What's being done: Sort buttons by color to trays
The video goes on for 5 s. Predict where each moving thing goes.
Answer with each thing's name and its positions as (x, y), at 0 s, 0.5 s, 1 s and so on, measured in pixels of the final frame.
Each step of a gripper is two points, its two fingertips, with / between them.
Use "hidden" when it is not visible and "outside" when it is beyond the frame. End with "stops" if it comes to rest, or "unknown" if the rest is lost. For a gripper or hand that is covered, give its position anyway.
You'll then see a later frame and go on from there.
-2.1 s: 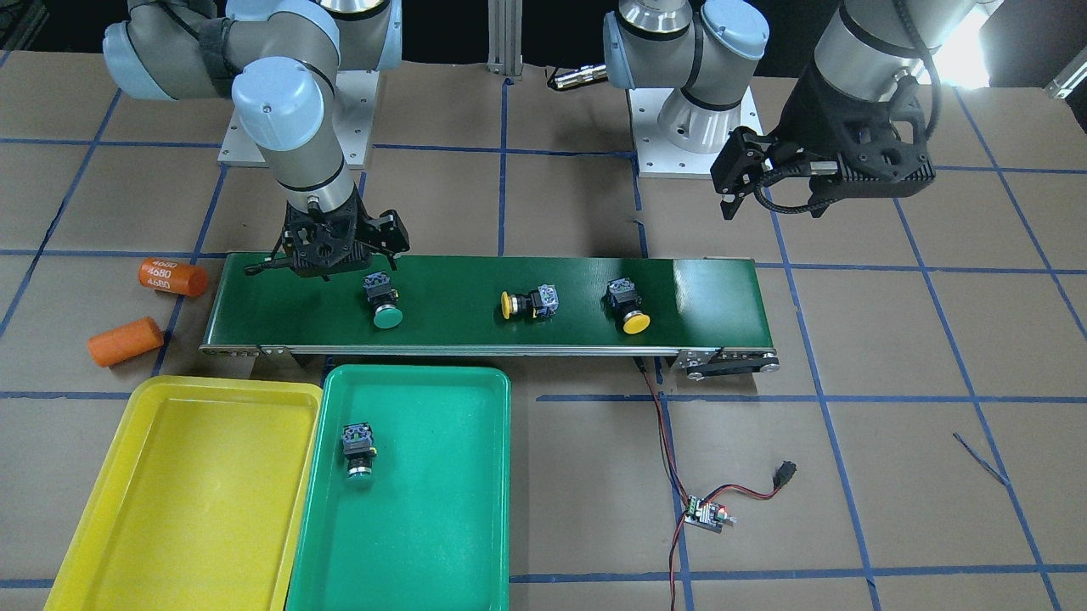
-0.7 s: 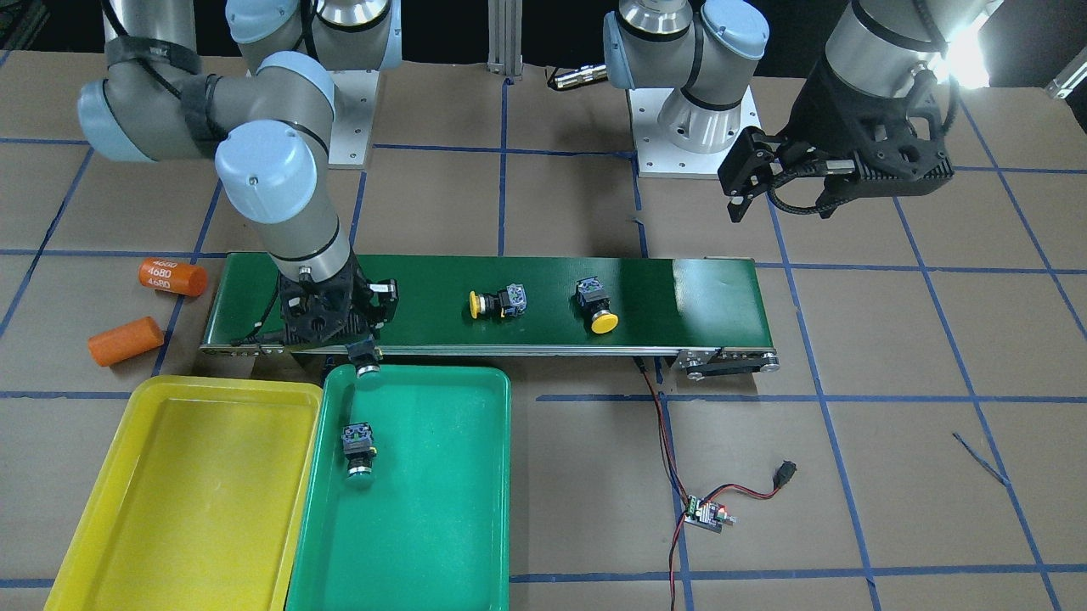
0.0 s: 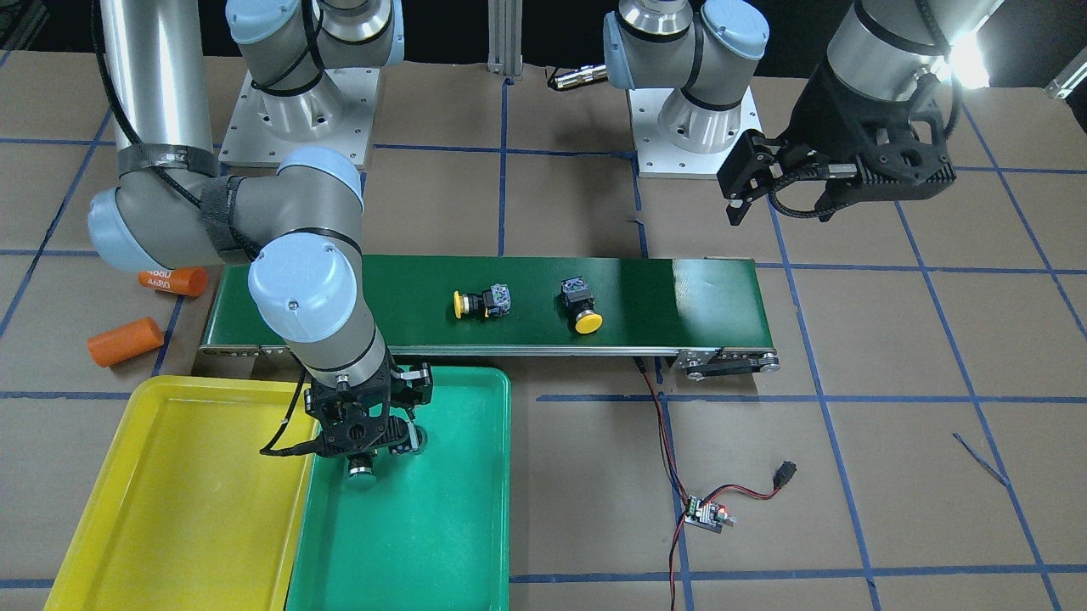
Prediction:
green-capped push button: (408, 438) (434, 466) (452, 485) stops
yellow-capped push button: (482, 302) (471, 302) (460, 302) (449, 302) (438, 302) (427, 301) (416, 300) (404, 300) (393, 300) (381, 300) (371, 301)
yellow-capped push button: (581, 305) (570, 305) (559, 305) (548, 305) (537, 305) (526, 305) (515, 305) (504, 305) (493, 305) (482, 305) (470, 305)
robot's right gripper: (407, 410)/(368, 418) (401, 366)/(330, 380) (356, 288)/(286, 297) (349, 241)/(285, 252) (345, 238)/(288, 270) (342, 232)/(307, 281) (338, 241)/(317, 293) (341, 261)/(322, 314) (345, 266)/(327, 319) (352, 267)/(336, 320) (354, 269)/(338, 322)

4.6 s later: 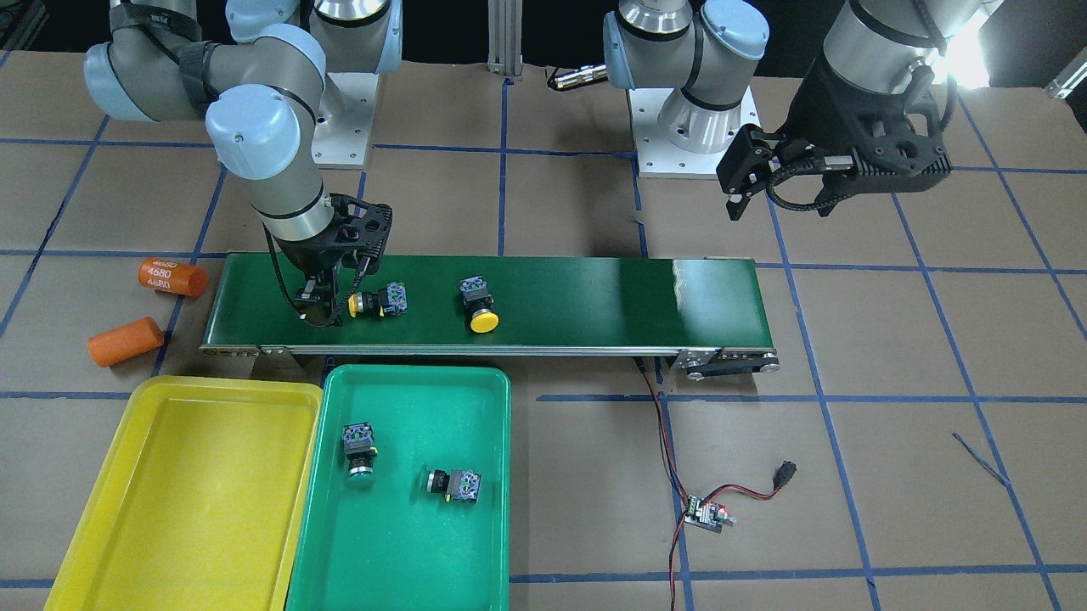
yellow-capped push button: (379, 300) (369, 302) (359, 303) (342, 313) (296, 357) (261, 413) (246, 453) stops
yellow-capped push button: (479, 305) (467, 305) (456, 304) (444, 304) (433, 304) (422, 304) (412, 304) (401, 304) (391, 304) (382, 304) (374, 304)
robot's right gripper: (353, 268)/(337, 320) (354, 270)/(338, 322) (353, 277)/(341, 319) (342, 294)/(336, 313) (301, 332)/(291, 352) (243, 401)/(232, 423) (251, 379)/(220, 435) (298, 307)/(244, 356) (351, 269)/(288, 299) (390, 265)/(327, 277) (396, 277)/(343, 288)

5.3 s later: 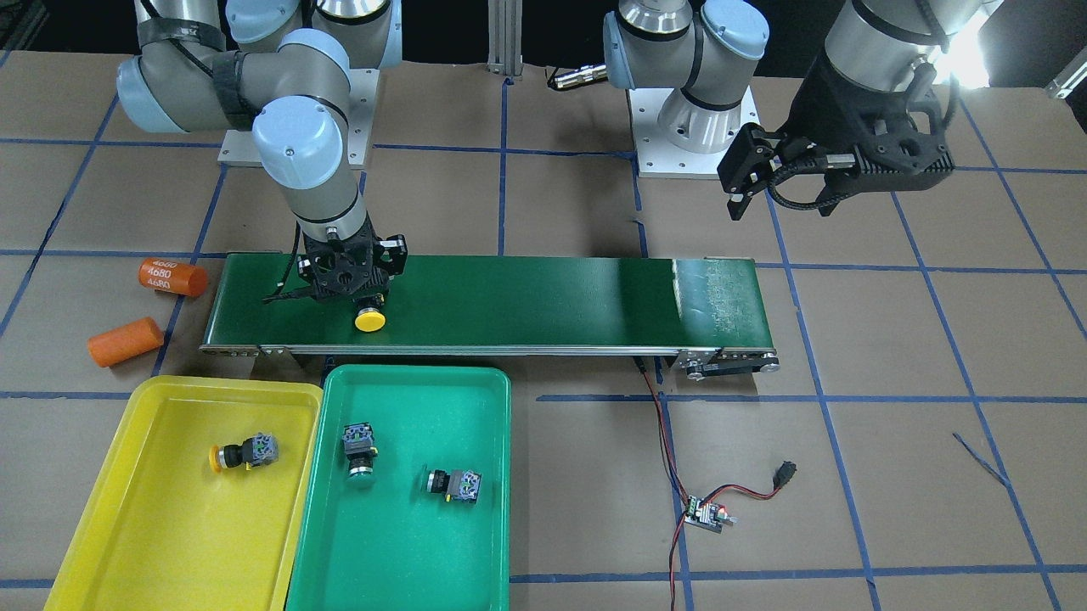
yellow-capped push button: (369, 304) (303, 346) (238, 387) (197, 427) (185, 462) stops
robot's right gripper: (389, 283)/(347, 293) (367, 296)/(339, 302) (295, 346)/(264, 354) (196, 402)/(163, 409) (199, 407)/(137, 421) (214, 352)/(134, 368) (283, 225)/(197, 227) (337, 153)/(252, 151) (339, 159)/(254, 158) stops

